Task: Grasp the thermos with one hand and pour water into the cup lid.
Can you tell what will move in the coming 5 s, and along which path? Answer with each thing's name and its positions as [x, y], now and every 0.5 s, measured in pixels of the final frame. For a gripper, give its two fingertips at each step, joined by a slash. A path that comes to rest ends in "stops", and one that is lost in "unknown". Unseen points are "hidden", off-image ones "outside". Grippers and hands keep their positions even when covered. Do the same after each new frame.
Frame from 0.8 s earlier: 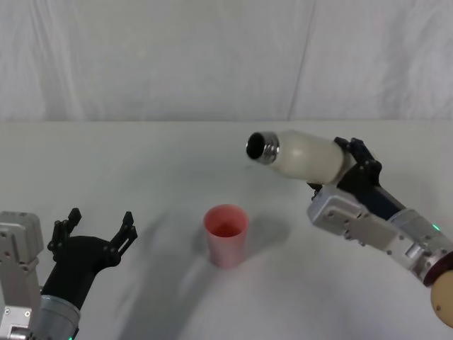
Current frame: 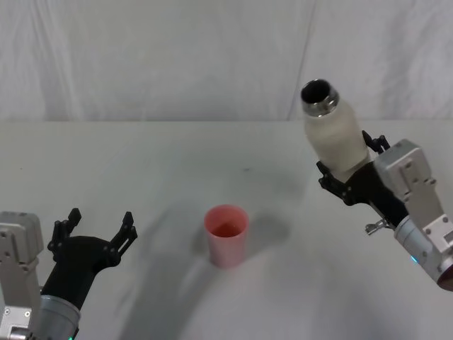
cream thermos bottle: [339, 144] [347, 145] [356, 146] [362, 150] [365, 157] [363, 162] [361, 162] [361, 163] [360, 164] stops
robot's right gripper: [320, 159]/[360, 133] [328, 154]/[370, 136] [333, 158]/[373, 145] [336, 166]/[374, 156] [339, 172]/[377, 164] [337, 174]/[375, 168] [335, 174]/[374, 167] [334, 174]/[372, 167] [334, 175]/[372, 168] [333, 179]/[371, 172] [333, 180]/[371, 173]

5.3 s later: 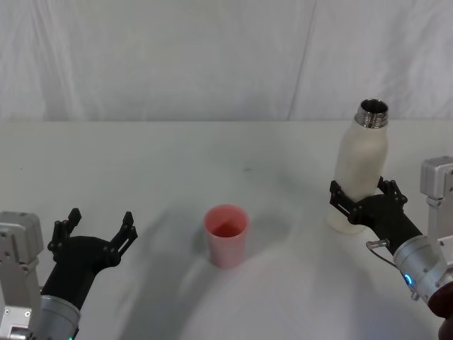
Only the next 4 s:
robot's right gripper: [333, 180]/[372, 173] [333, 180]/[373, 173] [333, 180]/[373, 173] [333, 189]/[373, 182] [334, 202]/[374, 194] [341, 212]/[383, 204] [344, 200]/[389, 191] stops

